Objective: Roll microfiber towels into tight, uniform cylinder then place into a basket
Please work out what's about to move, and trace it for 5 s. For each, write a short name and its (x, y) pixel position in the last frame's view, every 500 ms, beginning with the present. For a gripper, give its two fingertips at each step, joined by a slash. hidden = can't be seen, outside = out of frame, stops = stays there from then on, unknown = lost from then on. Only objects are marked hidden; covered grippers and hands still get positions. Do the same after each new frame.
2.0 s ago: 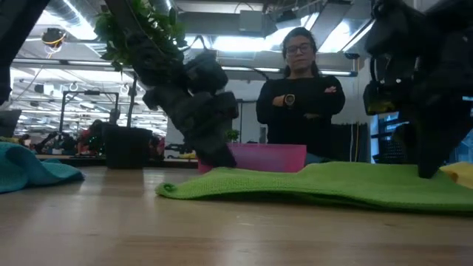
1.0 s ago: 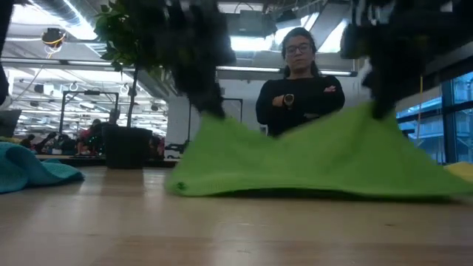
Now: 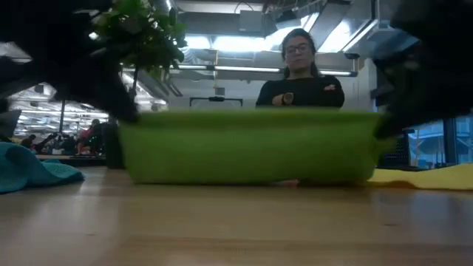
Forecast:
green microfiber towel: (255, 148) (285, 186) (286, 187) (288, 189) (290, 188) (304, 178) (320, 172) (325, 175) stops
left gripper: (137, 123)/(134, 120) (102, 196)/(105, 191) (154, 184)/(156, 178) (206, 171)/(207, 165) (178, 167)/(185, 163) (170, 143)/(175, 140) (198, 134)/(202, 129) (193, 159)/(202, 151) (174, 162)/(186, 153) (161, 147)/(171, 140) (150, 134)/(158, 129)
right gripper: (377, 139)/(376, 132) (450, 185)/(436, 175) (413, 184)/(402, 177) (376, 183)/(369, 179) (367, 182)/(360, 179) (364, 154)/(358, 150) (373, 135)/(368, 131) (375, 145)/(370, 142) (370, 152)/(365, 150) (375, 157)/(369, 155) (374, 161)/(367, 159)

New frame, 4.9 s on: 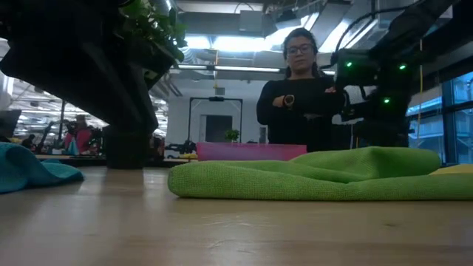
green microfiber towel: (325, 177) (324, 178) (322, 180) (321, 182) (320, 184) (331, 189) (358, 197) (358, 198) (368, 207) (395, 215) (399, 214)
left gripper: (149, 134)/(157, 129) (151, 134)/(159, 129) (161, 133)/(169, 128) (167, 148)/(176, 143) (168, 174)/(176, 170) (155, 184)/(165, 181) (162, 152)/(174, 150) (283, 117)/(286, 113) (322, 165)/(325, 161) (311, 170)/(316, 166) (314, 161)/(319, 157)
right gripper: (378, 161)/(372, 159) (358, 163)/(351, 161) (356, 140)/(350, 137) (371, 141)/(364, 137) (407, 170)/(396, 166) (432, 183)/(419, 179) (419, 162)/(409, 159) (394, 154)/(382, 150) (458, 211)/(436, 202) (472, 185)/(467, 174) outside

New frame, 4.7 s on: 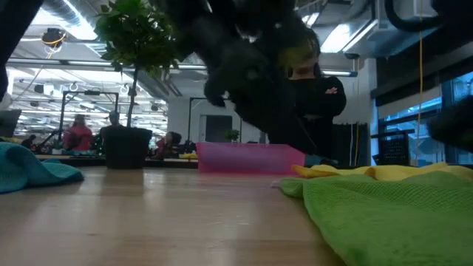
green microfiber towel: (399, 214) (398, 214) (383, 216) (363, 195) (360, 196) (358, 196) (358, 196) (360, 195) (362, 195) (346, 175) (328, 157)
left gripper: (313, 155)/(317, 151) (312, 167)/(318, 162) (277, 178)/(284, 175) (248, 140)/(254, 137) (248, 132)/(254, 127) (254, 116)/(259, 110) (261, 95)/(267, 89) (261, 98)/(265, 91) (263, 113)/(267, 106) (257, 116)/(262, 107) (257, 115)/(256, 110)
right gripper: outside outside (419, 186)/(408, 183) (355, 174)/(348, 171) (421, 139)/(415, 134) (451, 146)/(446, 141) (463, 174)/(459, 168) outside outside outside (358, 98)/(360, 88)

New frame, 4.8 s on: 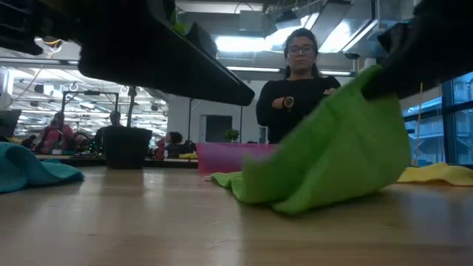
green microfiber towel: (329, 157) (326, 157) (323, 158) (320, 157) (318, 154) (315, 151) (310, 146) (305, 140) (310, 138) (321, 120) (324, 133)
left gripper: (248, 106)/(254, 95) (267, 126)/(258, 126) (286, 145)/(263, 156) (302, 153)/(264, 169) (311, 143)/(260, 155) (320, 132)/(257, 141) (321, 137)/(253, 151) (307, 162)/(250, 179) (285, 152)/(254, 155) (240, 105)/(234, 100) (227, 116)/(222, 111)
right gripper: (363, 97)/(366, 86) (352, 100)/(354, 91) (341, 104)/(343, 95) (334, 104)/(335, 96) (332, 99)/(333, 91) (330, 94)/(332, 86) (328, 86)/(330, 77) (328, 78)/(331, 70) (342, 78)/(345, 71) (406, 50)/(409, 42) (388, 69)/(393, 62)

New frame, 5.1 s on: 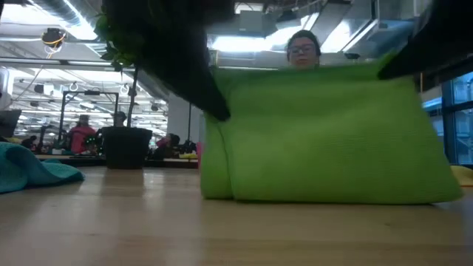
green microfiber towel: (324, 138) (318, 166) (325, 172) (329, 177) (329, 179) (329, 179) (326, 178) (320, 175) (313, 172) (310, 173) (308, 177)
left gripper: (227, 120)/(222, 115) (230, 166)/(228, 161) (228, 164)/(229, 159) (235, 134)/(239, 129) (251, 125)/(258, 114) (255, 183)/(267, 159) (254, 191)/(265, 161) (252, 182)/(259, 158) (251, 173)/(253, 154) (244, 170)/(243, 153) (230, 178)/(224, 165)
right gripper: (378, 78)/(383, 70) (358, 144)/(359, 137) (352, 151)/(351, 145) (345, 142)/(341, 136) (385, 136)/(361, 126) (448, 176)/(397, 152) (436, 198)/(394, 164) (424, 188)/(400, 161) (412, 178)/(406, 158) (412, 172)/(415, 157) (405, 178)/(411, 168)

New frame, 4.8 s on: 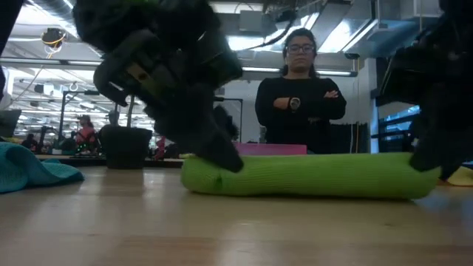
green microfiber towel: (310, 175) (305, 179) (297, 163) (299, 172) (302, 176) (303, 177) (304, 177) (302, 177) (297, 177) (293, 178) (284, 176)
left gripper: (239, 171)/(236, 154) (220, 185)/(209, 179) (248, 110)/(247, 105) (273, 120)/(277, 109) (301, 187)/(306, 165) (290, 188)/(296, 164) (279, 189)/(285, 164) (270, 191)/(274, 166) (261, 192)/(264, 172) (252, 188)/(248, 168) (246, 183)/(240, 166)
right gripper: (415, 170)/(421, 157) (393, 187)/(399, 180) (391, 188)/(397, 182) (389, 187)/(395, 181) (388, 186)/(394, 180) (389, 186)/(395, 180) (390, 186)/(396, 180) (383, 159)/(387, 147) (368, 107)/(370, 86) (399, 152)/(362, 131) (379, 194)/(334, 154)

